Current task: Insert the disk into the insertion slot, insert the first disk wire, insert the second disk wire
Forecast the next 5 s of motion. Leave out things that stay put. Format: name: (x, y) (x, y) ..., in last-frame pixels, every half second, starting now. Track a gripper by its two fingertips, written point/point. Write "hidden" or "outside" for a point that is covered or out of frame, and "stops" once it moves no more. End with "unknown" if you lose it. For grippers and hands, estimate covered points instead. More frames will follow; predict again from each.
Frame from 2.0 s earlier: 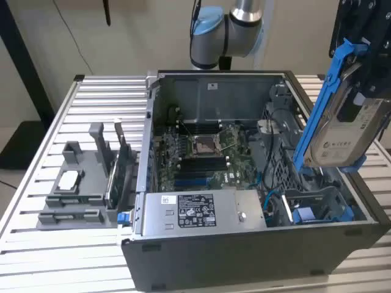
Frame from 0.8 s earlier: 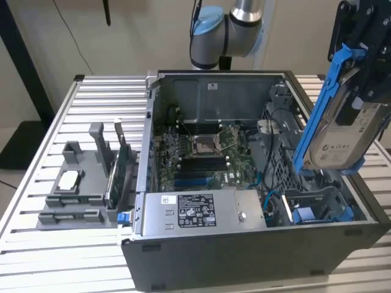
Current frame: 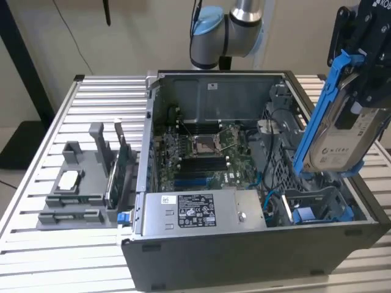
hard disk in blue caddy: (346, 119) (346, 120) (346, 121) (345, 122) (345, 125) (344, 126) (343, 128) (342, 130) (341, 132) (341, 135) (340, 137)
black Robotiq gripper: (342, 128)/(338, 120) (342, 129)/(338, 121) (341, 130)/(338, 123) (341, 131)/(337, 124) (340, 133)/(337, 126) (339, 135)/(336, 128) (339, 136)/(335, 129) (338, 139)/(334, 131) (337, 141)/(333, 134) (335, 143)/(332, 136) (334, 146)/(331, 139)

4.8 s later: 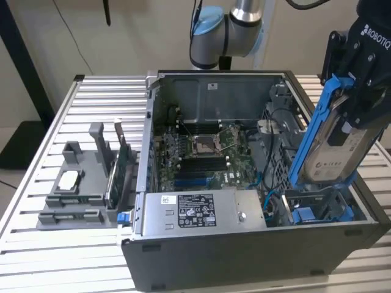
hard disk in blue caddy: (340, 136) (339, 139) (338, 142) (338, 145) (337, 147) (337, 148) (336, 149) (336, 150) (336, 152) (335, 154) (334, 156)
black Robotiq gripper: (335, 145)/(332, 137) (334, 148)/(331, 140) (333, 151)/(330, 143) (332, 154)/(329, 146) (331, 156)/(328, 148) (331, 157)/(328, 149) (330, 158)/(327, 150) (330, 159)/(327, 151) (330, 161)/(327, 153) (330, 163)/(326, 155) (329, 165)/(326, 157)

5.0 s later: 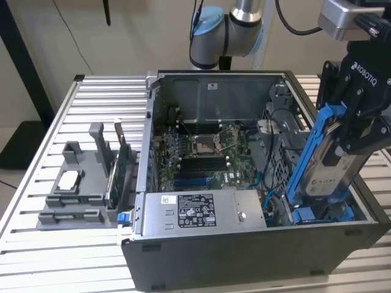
hard disk in blue caddy: (334, 156) (333, 159) (332, 161) (331, 165) (330, 168) (328, 172) (327, 175) (327, 176) (325, 181) (317, 198) (309, 216)
black Robotiq gripper: (329, 165)/(326, 157) (328, 167)/(325, 159) (327, 170)/(324, 162) (325, 174)/(322, 166) (323, 177)/(320, 169) (322, 180)/(319, 172) (320, 184)/(317, 176) (319, 185)/(316, 177) (319, 186)/(315, 177) (320, 186)/(313, 172) (321, 187)/(311, 167)

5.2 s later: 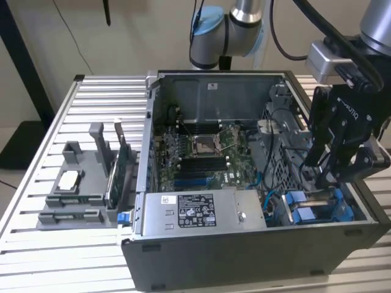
black Robotiq gripper: (321, 187)/(310, 165) (321, 187)/(310, 165) (321, 187)/(310, 164) (321, 187)/(310, 164) (322, 183)/(311, 160) (323, 178)/(312, 155) (325, 171)/(313, 149) (324, 170)/(312, 148) (323, 169)/(311, 147) (322, 168)/(310, 146) (319, 166)/(310, 148)

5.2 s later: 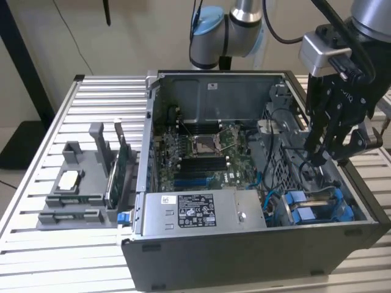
black Robotiq gripper: (317, 165)/(310, 150) (317, 165)/(310, 150) (316, 165)/(310, 150) (315, 162)/(311, 153) (314, 160)/(312, 155) (313, 159)/(312, 156) (313, 159)/(312, 156) (313, 159)/(312, 156) (314, 159)/(313, 156) (315, 161)/(313, 157) (316, 163)/(314, 159)

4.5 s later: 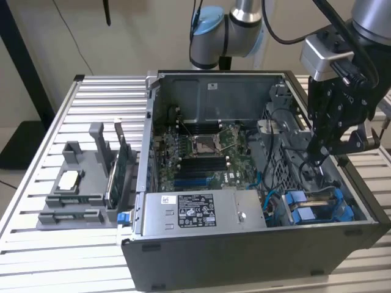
black disk wire: (299, 151) (299, 152) (300, 153) (301, 153) (302, 154) (303, 155) (304, 157) (305, 157) (306, 158) stops
black Robotiq gripper: (315, 161)/(313, 157) (316, 163)/(314, 159) (317, 165)/(315, 162) (318, 167)/(316, 164) (320, 169)/(318, 166) (322, 172)/(320, 168) (324, 174)/(322, 170) (326, 176)/(324, 172) (328, 178)/(326, 174) stops

